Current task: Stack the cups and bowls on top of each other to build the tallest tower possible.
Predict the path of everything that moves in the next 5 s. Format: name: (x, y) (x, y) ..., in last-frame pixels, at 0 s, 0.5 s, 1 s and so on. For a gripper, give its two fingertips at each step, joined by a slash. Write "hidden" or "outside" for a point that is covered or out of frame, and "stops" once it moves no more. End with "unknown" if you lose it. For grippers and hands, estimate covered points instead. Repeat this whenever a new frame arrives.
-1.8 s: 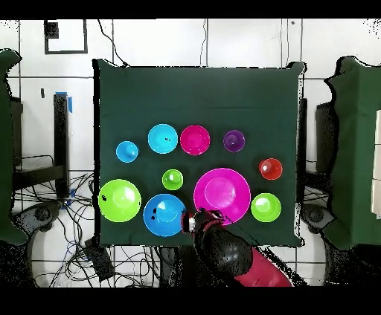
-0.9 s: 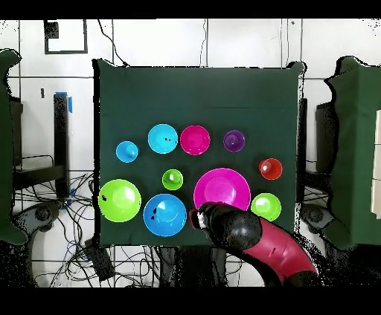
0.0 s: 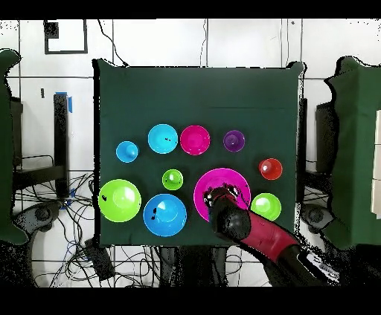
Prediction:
large magenta bowl: (222, 196) (222, 196) (222, 196) (221, 194) (220, 194) (220, 194) (219, 192) stops
gripper: (212, 188)/(223, 185) (212, 185)/(222, 182) (213, 180)/(224, 177) (205, 168)/(217, 167) (213, 165)/(224, 166) (219, 170)/(230, 172) (208, 176)/(219, 178) (200, 177)/(211, 180) (193, 175)/(203, 179) (185, 175)/(196, 178) (202, 178)/(212, 182)

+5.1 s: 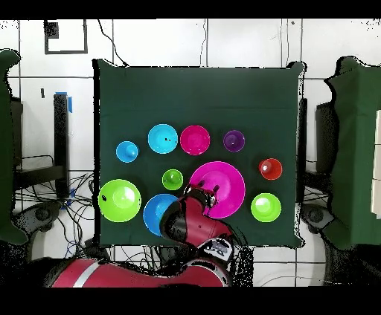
gripper: (206, 182)/(216, 186) (203, 187)/(213, 190) (194, 193)/(204, 196) (186, 200)/(197, 203) (189, 185)/(200, 188) (196, 181)/(206, 183) (196, 182)/(206, 185) (197, 186)/(207, 189) (188, 178)/(199, 182) (169, 174)/(180, 178) (166, 177)/(176, 181)

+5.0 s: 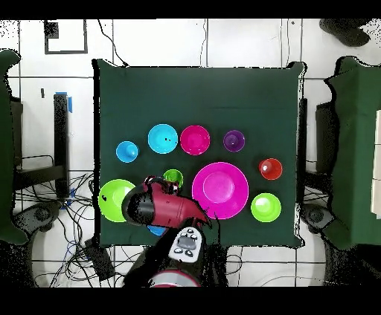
small green cup: (173, 179) hidden hidden hidden hidden hidden hidden (188, 187) stops
gripper: (164, 177)/(175, 180) (185, 168)/(196, 171) (186, 167)/(196, 169) (182, 170)/(192, 172) (181, 169)/(191, 171) (177, 169)/(188, 171) (174, 164)/(186, 166) (160, 169)/(171, 170) (149, 186)/(161, 187) (151, 201)/(164, 202) (142, 218)/(155, 217)

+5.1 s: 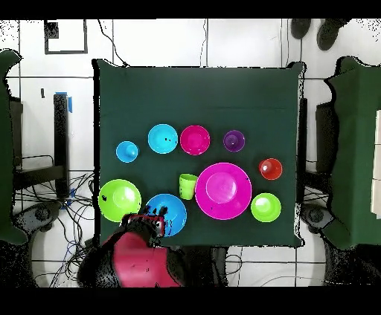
gripper: (153, 204)/(166, 205) (168, 201)/(178, 207) (167, 210)/(176, 216) (166, 203)/(176, 208) (155, 189)/(166, 194) (138, 182)/(149, 187) (135, 167)/(146, 173) (138, 167)/(148, 172) (143, 172)/(154, 177) (153, 174)/(163, 178) (151, 174)/(162, 178)

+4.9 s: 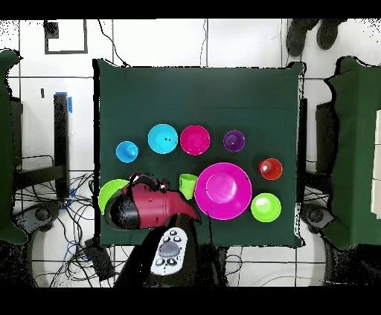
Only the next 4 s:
gripper: (152, 174)/(163, 178) (136, 183)/(148, 187) (127, 202)/(139, 204) (136, 214)/(148, 217) (150, 209)/(161, 212) (162, 204)/(173, 207) (169, 202)/(180, 204) (176, 189)/(187, 192) (187, 185)/(198, 187)

